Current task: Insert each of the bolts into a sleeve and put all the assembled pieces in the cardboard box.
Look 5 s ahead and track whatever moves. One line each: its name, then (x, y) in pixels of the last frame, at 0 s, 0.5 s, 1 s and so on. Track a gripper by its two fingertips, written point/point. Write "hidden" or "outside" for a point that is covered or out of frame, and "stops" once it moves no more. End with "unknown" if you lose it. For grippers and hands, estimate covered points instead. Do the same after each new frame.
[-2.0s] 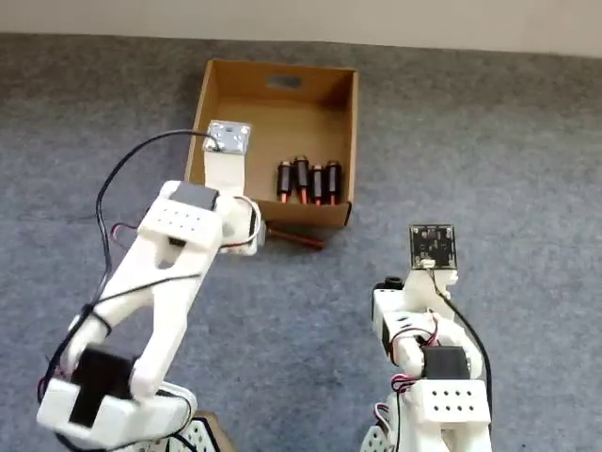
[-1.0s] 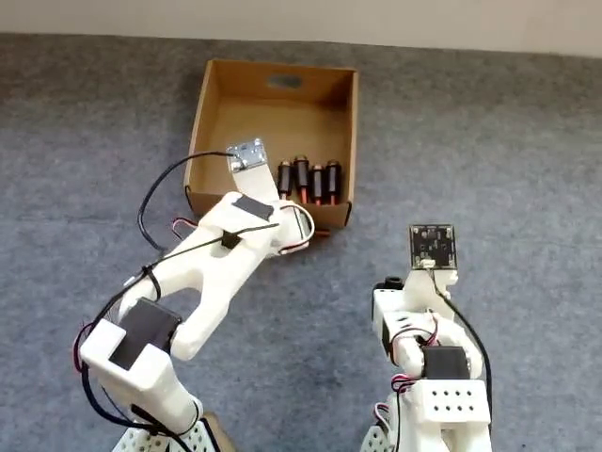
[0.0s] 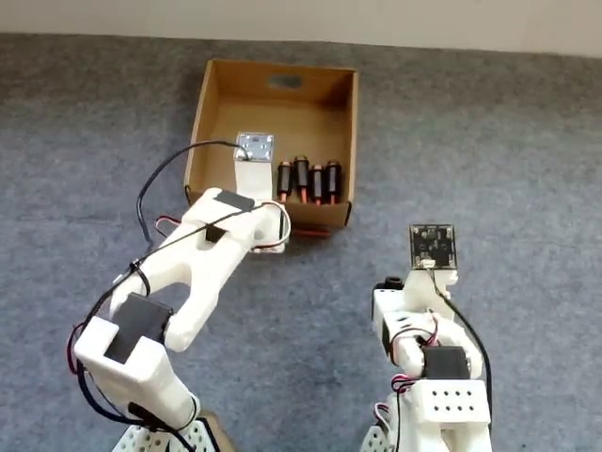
copper-colored bolt: (297, 232) (295, 229) (279, 242) (276, 257) (276, 257) (281, 254) (284, 251) (272, 257) (256, 266) (248, 276) (245, 285)
left gripper: (257, 235)/(272, 235) (259, 232)/(274, 233) (247, 240)/(261, 244) (237, 244)/(250, 250) (241, 247)/(255, 246) (251, 251)/(265, 244) (258, 244)/(272, 237) (256, 243)/(271, 237) (250, 248)/(265, 245) (245, 256)/(261, 257) (241, 263)/(259, 266)

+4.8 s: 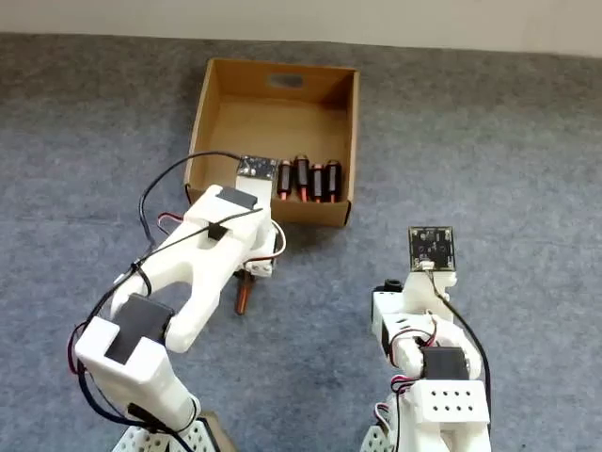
black sleeve: (391, 293) (391, 293) (388, 293) (379, 301) hidden hidden hidden hidden hidden hidden hidden
right gripper: (380, 288)/(403, 288) (380, 288)/(403, 288) (376, 289)/(399, 288) (368, 298)/(390, 296) (370, 301)/(393, 299) (373, 304)/(395, 302) (375, 308)/(397, 306) (375, 312)/(397, 310) (375, 307)/(399, 306) (375, 299)/(400, 298) (377, 304)/(397, 302)

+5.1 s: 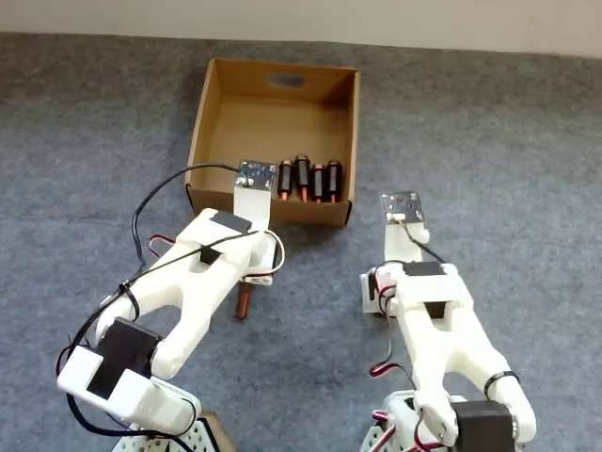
copper-colored bolt: (245, 289) (245, 289) (245, 289) (242, 269) (241, 233) (269, 203) (309, 191) (322, 195) (323, 212) (323, 227) (324, 241)
black sleeve: hidden hidden hidden hidden (360, 279) (347, 250) (329, 239) (329, 241) stops
left gripper: (242, 268)/(255, 269) (242, 268)/(255, 269) (242, 268)/(255, 269) (236, 249)/(250, 250) (233, 217)/(252, 217) (258, 187)/(283, 187) (300, 174)/(326, 176) (314, 178)/(337, 182) (309, 196)/(336, 200) (296, 209)/(334, 215) (283, 223)/(332, 231)
right gripper: (377, 305)/(397, 303) (363, 313)/(384, 309) (357, 315)/(378, 310) (356, 308)/(377, 303) (347, 274)/(371, 269) (334, 244)/(358, 235) (314, 231)/(339, 221) stops

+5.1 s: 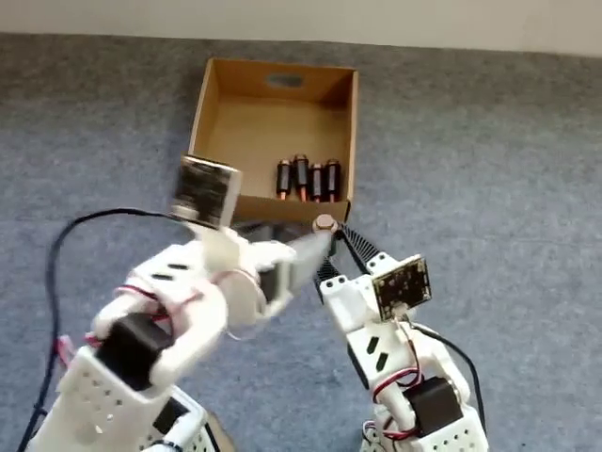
copper-colored bolt: (324, 244) (324, 247) (336, 215) (312, 154) (280, 141) (266, 153) (262, 167) hidden hidden hidden (262, 178)
black sleeve: (325, 242) (324, 244) (337, 212) (312, 151) (280, 137) (266, 149) (262, 165) hidden hidden hidden (262, 176)
left gripper: (280, 226)/(331, 234) (167, 250)/(182, 245) (170, 283)/(183, 283) (186, 297)/(197, 299) stops
right gripper: (311, 234)/(339, 225) (310, 235)/(338, 227) (321, 203)/(353, 194) (298, 141)/(328, 136) (266, 128)/(291, 126) (253, 143)/(276, 141) (251, 161)/(272, 160) (249, 166)/(270, 165) (250, 171)/(274, 170) (249, 163)/(275, 163) (269, 131)/(296, 133)

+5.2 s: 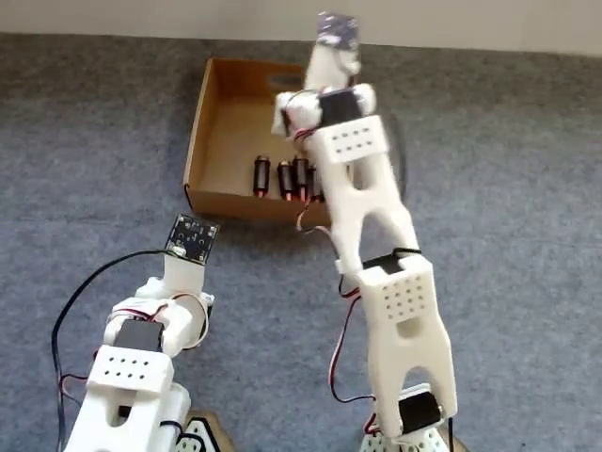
left gripper: (187, 299)/(198, 301) (187, 299)/(198, 302) (187, 300)/(198, 303) (187, 301)/(198, 304) (187, 301)/(198, 304) (187, 301)/(198, 304) (187, 302)/(198, 304) (187, 302)/(198, 305) (186, 304)/(197, 306) (182, 312)/(194, 313) (179, 320)/(191, 320)
right gripper: (283, 112)/(310, 116) (301, 99)/(329, 106) (326, 132)/(357, 140) (352, 166)/(384, 173) (357, 227)/(370, 227) (353, 281)/(362, 278) (354, 300)/(362, 297) (356, 311)/(364, 308) (357, 319)/(366, 317) stops

